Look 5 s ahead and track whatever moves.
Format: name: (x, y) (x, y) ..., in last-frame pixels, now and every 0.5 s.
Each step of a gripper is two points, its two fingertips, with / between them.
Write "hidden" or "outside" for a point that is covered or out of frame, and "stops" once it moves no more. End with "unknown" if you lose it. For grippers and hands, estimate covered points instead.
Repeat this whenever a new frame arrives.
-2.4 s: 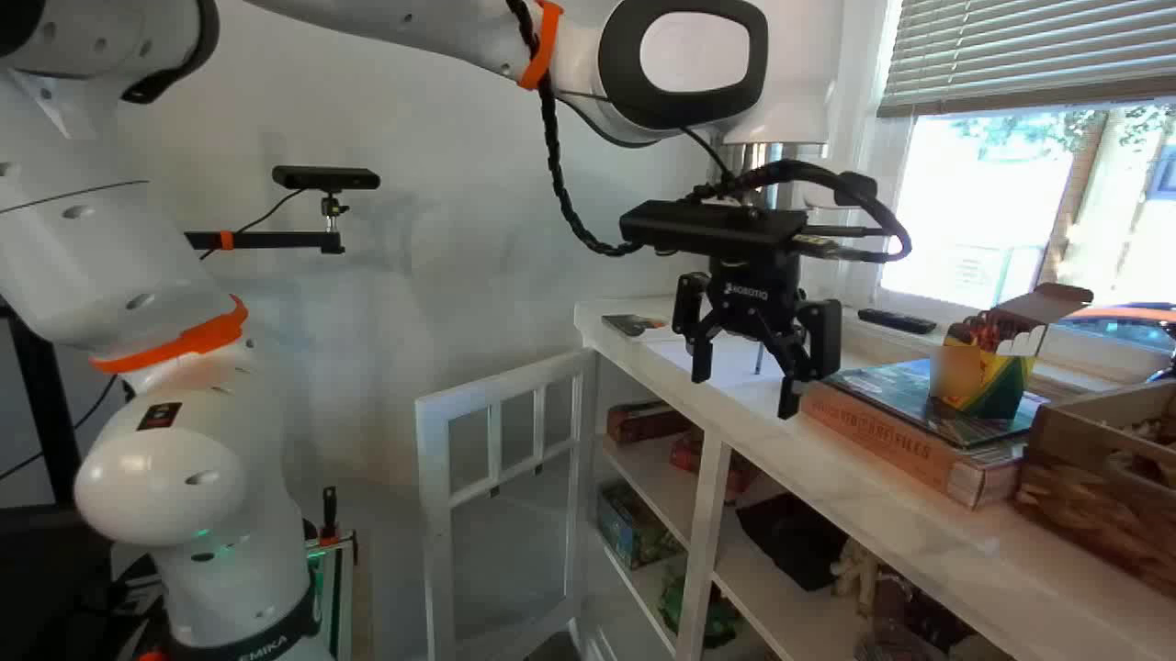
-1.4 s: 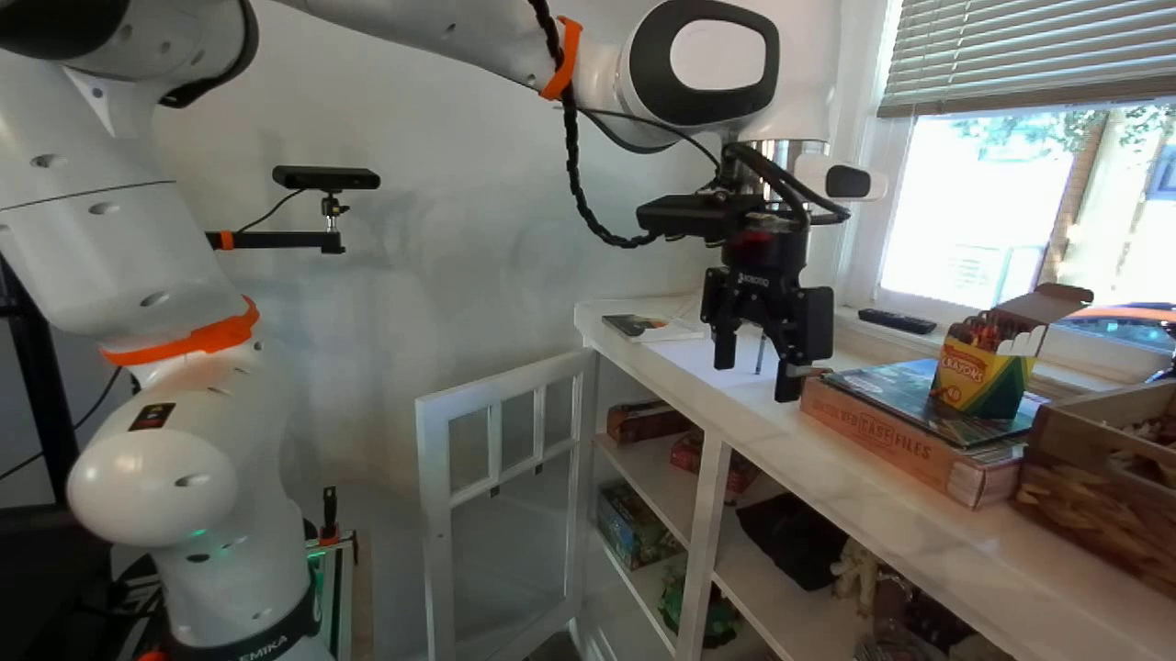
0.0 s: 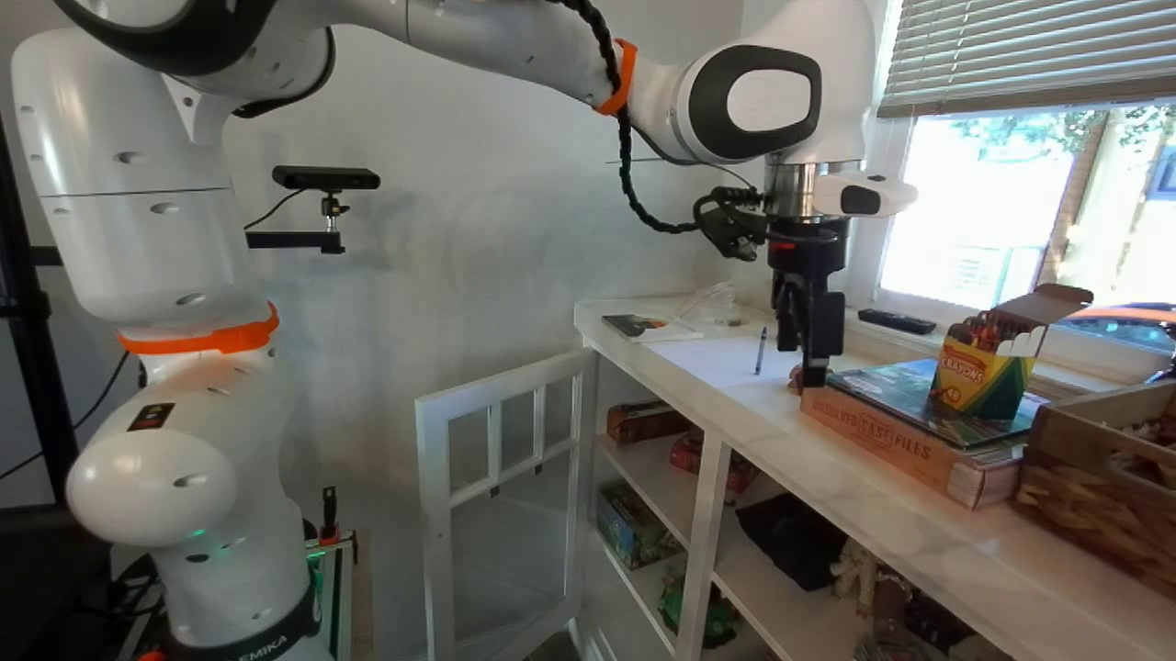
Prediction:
gripper: (814, 388)/(788, 355) (862, 375)/(831, 342) (867, 372)/(834, 340) (878, 376)/(842, 344) (921, 383)/(875, 352) (931, 401)/(883, 368) (952, 374)/(892, 347) (964, 384)/(898, 360) (982, 392)/(912, 369) (1003, 392)/(930, 372) (999, 387)/(931, 368)

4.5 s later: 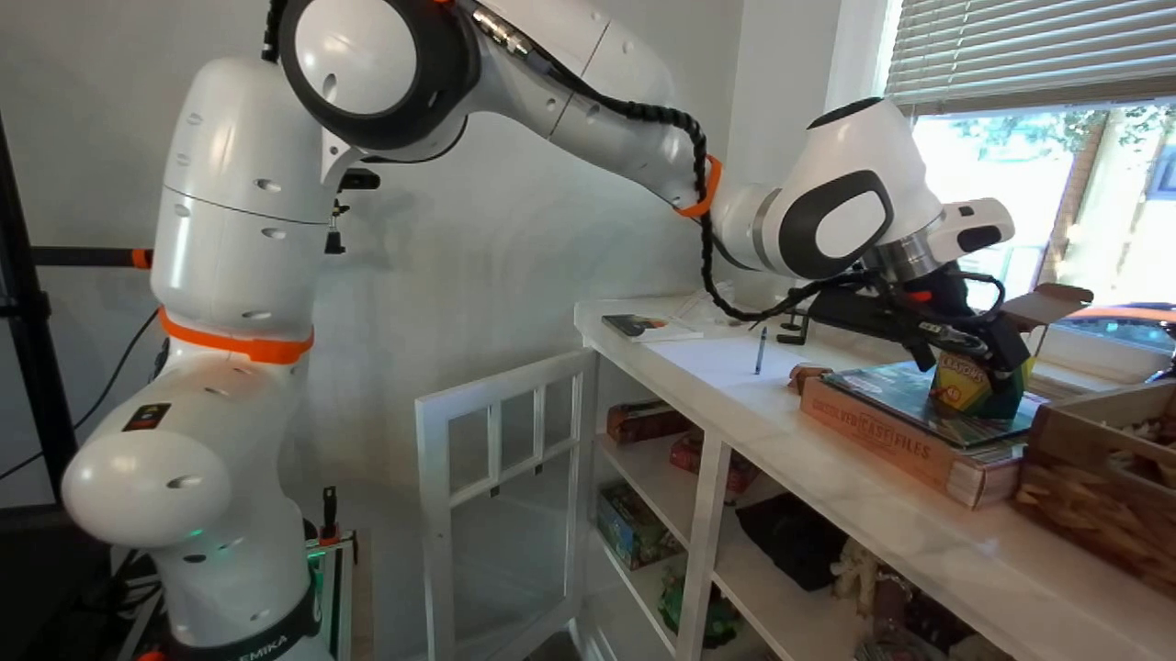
gripper: (1004, 391)/(931, 371) (998, 387)/(931, 367) (996, 387)/(932, 368) (999, 388)/(936, 370) (1001, 386)/(940, 368) (998, 383)/(939, 367) (998, 358)/(937, 346) (1027, 339)/(954, 331) (1071, 353)/(991, 341) (1061, 362)/(992, 340) (1064, 370)/(1004, 343)

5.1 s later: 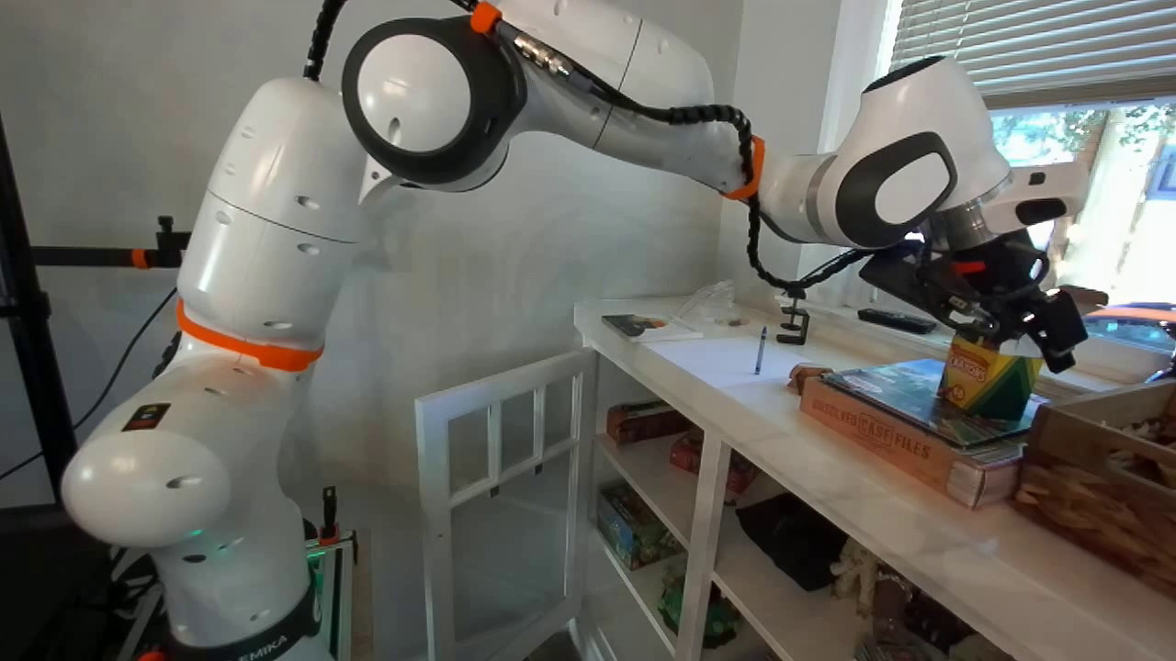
gripper: (1065, 369)/(1007, 343) (1071, 357)/(1007, 329) (1052, 356)/(1016, 339) (1041, 349)/(1030, 344) (1041, 345)/(1031, 340) (1041, 312)/(1031, 307) (1037, 306)/(1023, 300) (1072, 316)/(1011, 297) (1082, 339)/(998, 309) (1118, 348)/(1023, 318) (1124, 341)/(1031, 308)

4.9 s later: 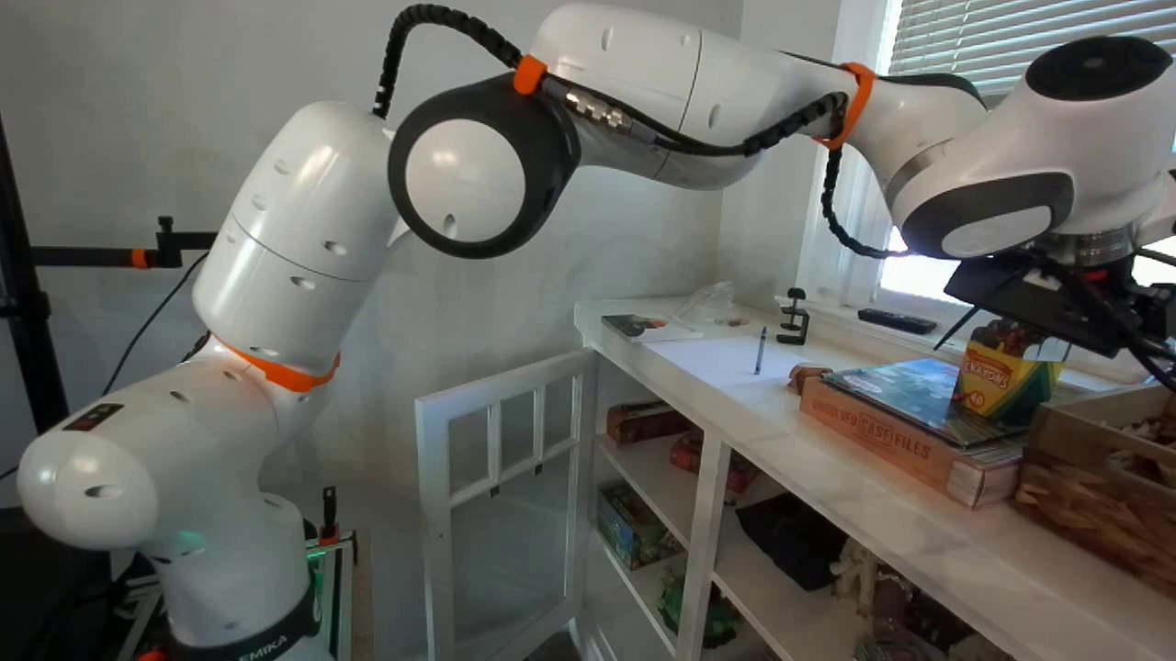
yellow and green crayon box: (1012, 369) (1012, 369) (1009, 367) (998, 346) (1006, 346) (983, 328) (961, 309) (932, 294) (881, 298) (835, 312) (801, 334)
gripper: (1125, 344)/(1031, 311) (1112, 341)/(1026, 306) (1076, 335)/(1040, 319) (1063, 321)/(1061, 320) (1053, 307)/(1052, 306) (1028, 274)/(1027, 273) (1013, 252)/(1012, 252) (968, 246)/(966, 245) (915, 250)/(915, 250) (871, 258)/(871, 258) (831, 282)/(831, 282)

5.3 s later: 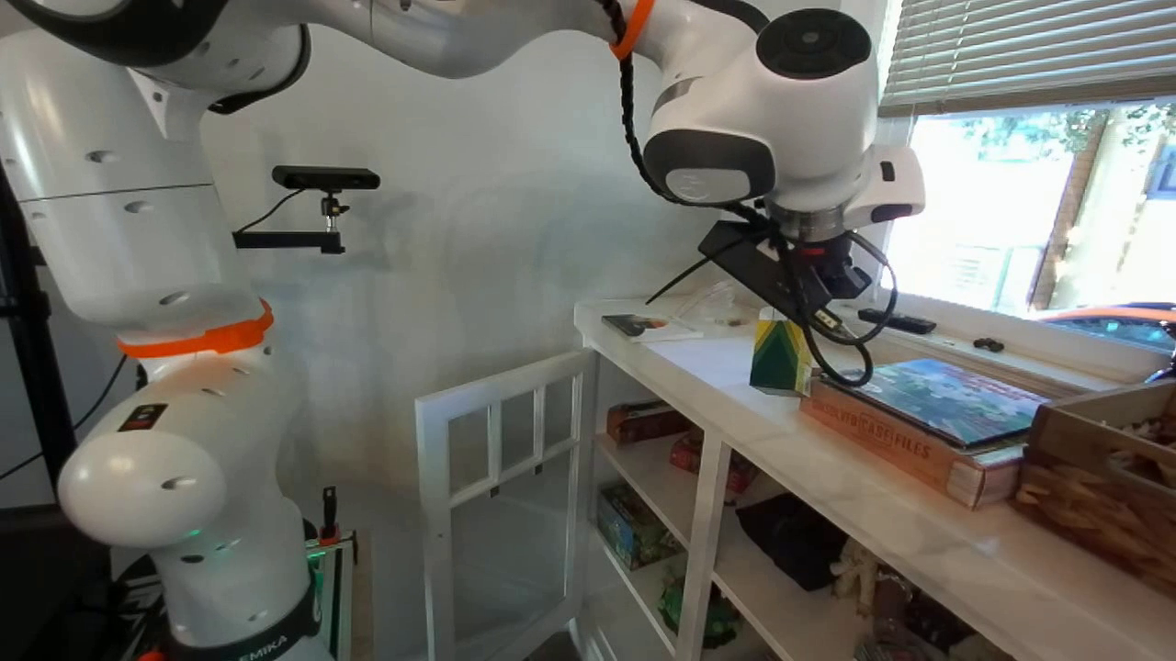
yellow and green crayon box: (783, 349) (766, 376) (731, 400) (716, 444) (702, 490) (715, 525) (726, 543) (728, 547) (717, 561) (716, 581) (720, 601)
gripper: (815, 299)/(814, 298) (794, 326)/(793, 326) (761, 352)/(760, 351) (744, 392)/(743, 392) (733, 436)/(732, 435) (744, 469)/(743, 468) (760, 489)/(759, 488) (760, 489)/(759, 488) (745, 502)/(745, 501) (746, 516)/(745, 515) (748, 533)/(747, 532)

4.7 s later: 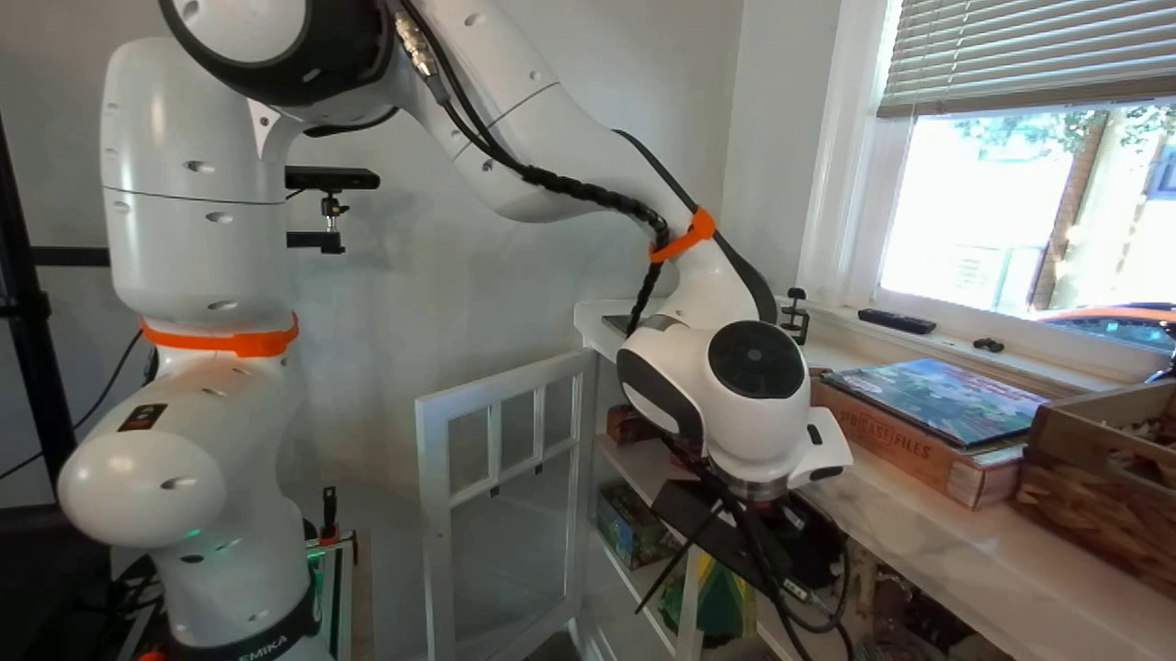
yellow and green crayon box: (718, 591) (720, 610) (723, 630) (724, 643) (726, 647) (729, 654) hidden hidden hidden hidden hidden
gripper: (748, 524)/(748, 523) (749, 542)/(748, 542) (757, 565)/(756, 565) (762, 574)/(761, 574) (762, 576)/(761, 575) (773, 580)/(772, 579) (795, 574)/(794, 574) (801, 567)/(800, 566) stops

